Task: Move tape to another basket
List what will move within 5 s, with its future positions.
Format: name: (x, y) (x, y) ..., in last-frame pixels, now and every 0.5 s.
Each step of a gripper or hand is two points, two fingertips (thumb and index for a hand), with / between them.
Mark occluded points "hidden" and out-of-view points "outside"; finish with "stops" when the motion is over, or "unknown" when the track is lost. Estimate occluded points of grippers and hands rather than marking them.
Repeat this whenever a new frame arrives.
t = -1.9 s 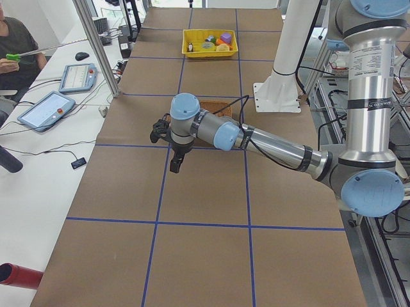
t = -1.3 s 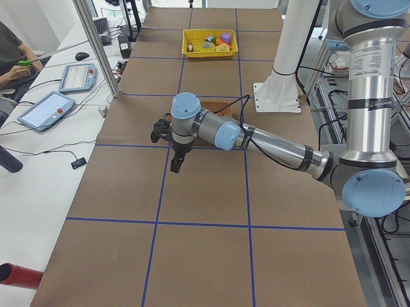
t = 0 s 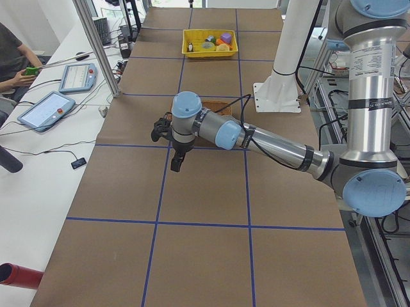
yellow tape roll: (208, 47) (208, 47) (208, 47) (208, 47) (208, 47) (208, 47) (208, 47) (207, 46) (206, 40) (204, 33) (203, 26)
black computer mouse: (82, 56) (82, 56) (82, 56) (79, 54) (72, 48) stops
hand on the left: (26, 70)/(35, 76) (27, 75)/(34, 80) (28, 80)/(33, 83) (28, 83)/(32, 85) stops
hand on the right: (37, 70)/(35, 75) (51, 64)/(55, 66) (65, 58)/(74, 57) (71, 54)/(83, 50) (67, 50)/(77, 47) (58, 55)/(64, 54) (47, 62)/(49, 64) (37, 68)/(36, 73) stops
robot's left gripper: (177, 170)/(185, 152) (177, 171)/(186, 153) (178, 171)/(186, 153) (178, 171)/(186, 153) (178, 171)/(185, 153) (178, 171)/(185, 152) (178, 170)/(185, 151) (177, 169)/(184, 150) (177, 167)/(183, 148) (174, 144)/(179, 125) (177, 118)/(181, 99)
robot's right gripper: (191, 9)/(189, 4) (192, 11)/(190, 6) (195, 24)/(193, 19) (198, 38)/(195, 33) (202, 45)/(198, 40) (205, 46)/(199, 41) (205, 47)/(200, 43) (204, 48)/(202, 46) (202, 42)/(201, 41) (197, 34)/(197, 34) (203, 30)/(203, 31)

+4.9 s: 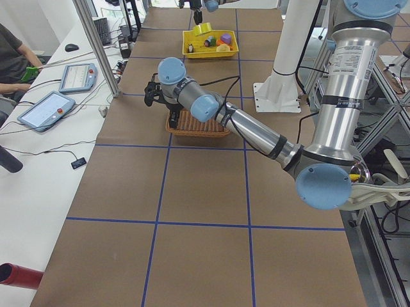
yellow tape roll: (202, 29) (203, 21) (203, 13) (202, 6) (188, 7) (179, 8) (175, 9) (172, 10) stops
robot's left gripper: (175, 124)/(179, 105) (185, 98)/(187, 80) (198, 74)/(198, 55) (201, 54)/(200, 35) (199, 34)/(196, 15) (198, 24)/(195, 6) (195, 23)/(192, 4) (182, 21)/(179, 1) (179, 19)/(176, 0) (179, 16)/outside (178, 15)/outside
robot's right gripper: (201, 32)/(200, 32) (209, 25)/(209, 26) (211, 18)/(211, 21) (200, 12)/(200, 15) (189, 10)/(189, 14) (185, 17)/(187, 21) (182, 20)/(183, 23) (179, 20)/(180, 24) (177, 22)/(179, 26) stops

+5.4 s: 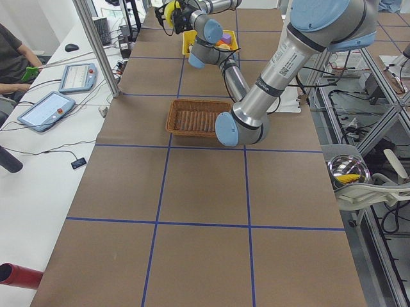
yellow tape roll: (172, 12) (172, 13) (173, 13) (174, 13) (176, 13) (176, 33) (177, 52) (180, 69) (185, 88) (191, 99) (197, 107)
hand on the left: (28, 84)/(31, 86) (28, 84)/(31, 86) (28, 84)/(31, 86) (28, 84)/(31, 86) (28, 84)/(31, 86) (28, 84)/(31, 86) (28, 84)/(31, 86) (28, 84)/(31, 86) (28, 84)/(31, 86) (20, 69)/(22, 69) (9, 48)/(9, 46)
hand on the right: (37, 68)/(36, 73) (37, 68)/(36, 73) (37, 68)/(36, 73) (37, 68)/(36, 73) (37, 68)/(36, 73) (37, 68)/(36, 73) (37, 68)/(36, 73) (37, 68)/(36, 73) (37, 68)/(36, 73) (29, 55)/(28, 57) (17, 36)/(18, 34)
robot's left gripper: (177, 12)/outside (177, 11)/outside (176, 8)/(175, 1) (176, 5)/(175, 1) (179, 5)/(178, 0) (180, 21)/(180, 17) (177, 48)/(177, 43) (177, 63)/(178, 59) (182, 86)/(182, 83) (197, 98)/(196, 95) (200, 105)/(199, 103)
robot's right gripper: (179, 25)/(180, 28) (180, 25)/(181, 29) (179, 23)/(181, 30) (177, 20)/(181, 33) (177, 16)/(182, 32) (178, 9)/(182, 24) (179, 8)/(180, 21) (180, 7)/(179, 16) (181, 8)/(180, 15) (183, 10)/(182, 14) (183, 15)/(182, 14)

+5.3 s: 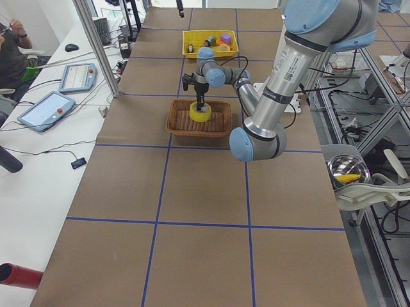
hand on the right: (11, 26)/(12, 21) (17, 25)/(19, 22) (23, 25)/(27, 23) (28, 25)/(31, 23) (27, 30)/(29, 28) (20, 39)/(23, 37) (14, 48)/(17, 47) (10, 46)/(13, 45) outside outside outside
robot's left gripper: (199, 111)/(198, 108) (199, 115)/(199, 113) (200, 117)/(199, 112) (191, 109)/(190, 97) (166, 128)/(172, 116) (154, 167)/(163, 151) (154, 197)/(162, 176) (156, 206)/(164, 184) (156, 204)/(165, 182) (157, 205)/(166, 183) (160, 209)/(169, 187)
robot's right gripper: (183, 19)/(181, 17) (182, 21)/(181, 18) (182, 21)/(181, 18) (182, 20)/(181, 17) (185, 16)/(183, 12) (192, 11)/(191, 7) (197, 7)/(195, 2) (199, 4)/outside stops

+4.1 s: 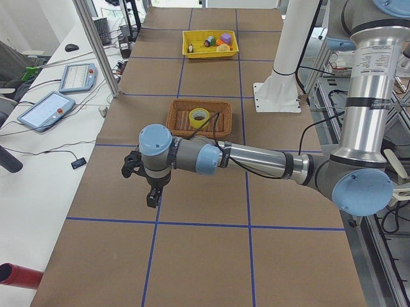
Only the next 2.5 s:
robot's left gripper: (156, 204)/(165, 182) (158, 206)/(167, 184) (162, 211)/(170, 189) (163, 214)/(170, 191) (164, 216)/(171, 192) (168, 216)/(175, 193)

